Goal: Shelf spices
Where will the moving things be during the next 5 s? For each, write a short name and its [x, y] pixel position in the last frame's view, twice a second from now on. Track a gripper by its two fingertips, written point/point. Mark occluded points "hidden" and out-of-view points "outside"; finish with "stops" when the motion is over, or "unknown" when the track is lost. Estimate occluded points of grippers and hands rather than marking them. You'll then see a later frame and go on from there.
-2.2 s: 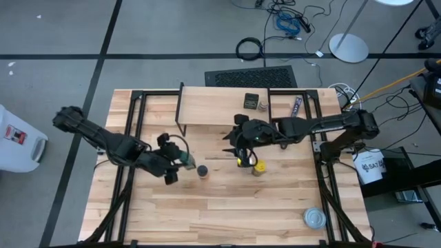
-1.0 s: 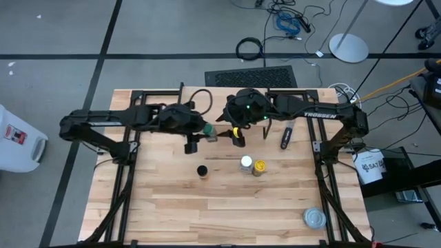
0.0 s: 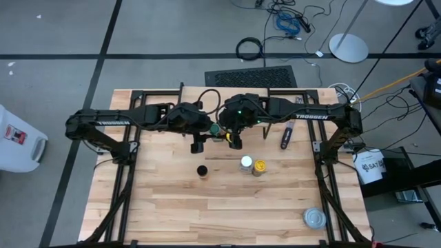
green-capped spice jar: [216, 133] [217, 133] [217, 132] [224, 116] [230, 101] [233, 96] [235, 97] [235, 98] [236, 99] [238, 99] [240, 99]
robot's left gripper: [215, 125]/[215, 135] [215, 125]/[215, 135] [217, 119]/[219, 133] [206, 102]/[211, 117] [202, 101]/[208, 117] stops
robot's right gripper: [217, 137]/[217, 124] [217, 135]/[217, 126] [218, 134]/[217, 125] [225, 122]/[225, 113] [232, 99]/[233, 90] [234, 101]/[234, 93] [235, 100]/[236, 92] [236, 101]/[236, 93] [236, 102]/[237, 94] [239, 100]/[240, 91] [240, 100]/[241, 89]

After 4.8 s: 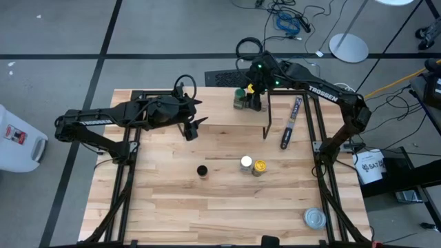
robot's left gripper: [202, 102]/[207, 117] [202, 102]/[207, 117] [202, 102]/[207, 117] [202, 102]/[207, 118] [204, 106]/[208, 122] [204, 106]/[208, 122] [205, 105]/[209, 121] [205, 105]/[209, 121] [205, 105]/[209, 121] [205, 105]/[209, 121] [220, 124]/[221, 139]
robot's right gripper: [240, 100]/[241, 89] [240, 99]/[241, 88] [245, 95]/[247, 84] [255, 126]/[256, 114] [250, 159]/[252, 147] [246, 167]/[249, 154] [244, 171]/[247, 157] [243, 171]/[247, 158] [245, 170]/[249, 157] [246, 166]/[248, 158] [243, 166]/[244, 159]

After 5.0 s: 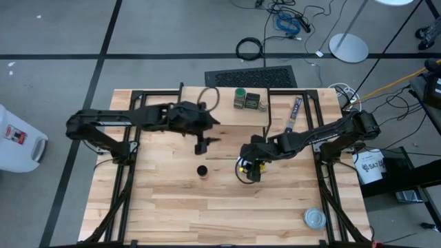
white-capped spice jar: [243, 164] [238, 162] [238, 162] [238, 162] [238, 162] [238, 162] [237, 161] [230, 147] [220, 122] [211, 99] [211, 99]
robot's left gripper: [220, 124]/[221, 139] [227, 146]/[227, 160] [233, 151]/[233, 165] [236, 155]/[235, 169] [236, 154]/[235, 168] [236, 156]/[235, 165] [236, 156]/[235, 166] [234, 150]/[233, 160] [219, 115]/[220, 126] [210, 92]/[211, 102] [211, 96]/[212, 105]
robot's right gripper: [243, 166]/[244, 159] [238, 164]/[239, 156] [238, 164]/[238, 156] [237, 164]/[238, 156] [237, 164]/[238, 156] [237, 164]/[238, 156] [238, 164]/[239, 152] [251, 158]/[253, 143] [254, 164]/[255, 149] stops

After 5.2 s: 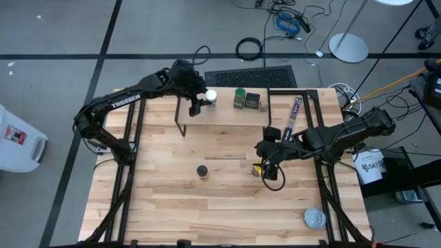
robot's left gripper: [210, 94]/[211, 103] [207, 93]/[208, 102] [207, 94]/[207, 103] [206, 90]/[206, 102] [203, 88]/[204, 101] [195, 83]/[198, 97] [188, 122]/[188, 136] [191, 160]/[191, 174] [203, 165]/[204, 179] [204, 166]/[204, 180] [206, 167]/[205, 177]

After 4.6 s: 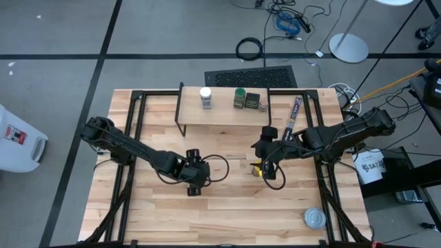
black-capped orange spice jar: hidden hidden [214, 151] [217, 109] [218, 104] [220, 105] [219, 101] [220, 97] [222, 96] stops
robot's left gripper: [204, 166]/[204, 180] [206, 167]/[206, 176] [215, 146]/[215, 157] [215, 101]/[218, 112] [216, 94]/[219, 105] [220, 96]/[222, 107] [218, 92]/[221, 102] [219, 88]/[222, 98] [219, 86]/[222, 95] [222, 91]/[225, 99] [224, 89]/[227, 99]
robot's right gripper: [251, 163]/[251, 148] [251, 163]/[251, 148] [251, 163]/[252, 148] [254, 167]/[256, 152] [259, 175]/[263, 160] [258, 173]/[261, 157] [257, 171]/[261, 158] [258, 170]/[260, 160] stops

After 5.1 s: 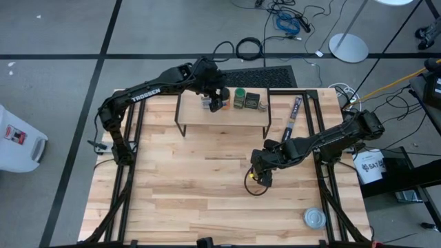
yellow-capped spice jar: hidden hidden [253, 167] [239, 153] [233, 147] stops
robot's left gripper: [224, 89]/[227, 99] [223, 88]/[226, 98] [219, 80]/[222, 92] [213, 99]/[215, 111] [225, 126]/[226, 139] [227, 137]/[228, 150] [231, 138]/[232, 151] [232, 140]/[233, 153] [233, 139]/[234, 151] stops
robot's right gripper: [257, 172]/[259, 162] [257, 172]/[259, 162] [252, 172]/[253, 161] [239, 156]/[240, 145] [236, 149]/[237, 138] stops

